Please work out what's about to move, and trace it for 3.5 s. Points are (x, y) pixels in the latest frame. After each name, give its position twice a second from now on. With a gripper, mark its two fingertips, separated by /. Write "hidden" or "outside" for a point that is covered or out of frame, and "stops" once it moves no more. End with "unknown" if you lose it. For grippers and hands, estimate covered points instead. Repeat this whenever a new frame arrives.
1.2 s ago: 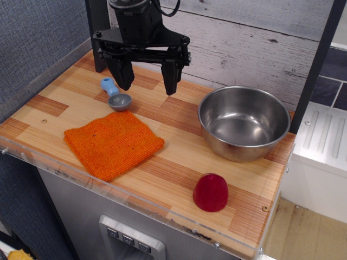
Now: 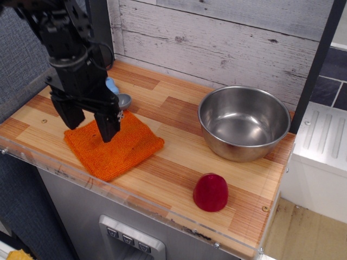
orange cloth: (113, 144) (113, 144) (102, 141) (74, 133) (63, 131) (57, 131) stops
gray measuring spoon with blue handle: (115, 95) hidden hidden (92, 85) (89, 84) stops
black robot gripper: (73, 129)/(107, 141) (87, 136)/(119, 150) (85, 137)/(114, 152) (57, 130)/(83, 145) (44, 131)/(72, 143) (40, 124)/(70, 133) (61, 78)/(91, 89) (104, 75)/(139, 88)

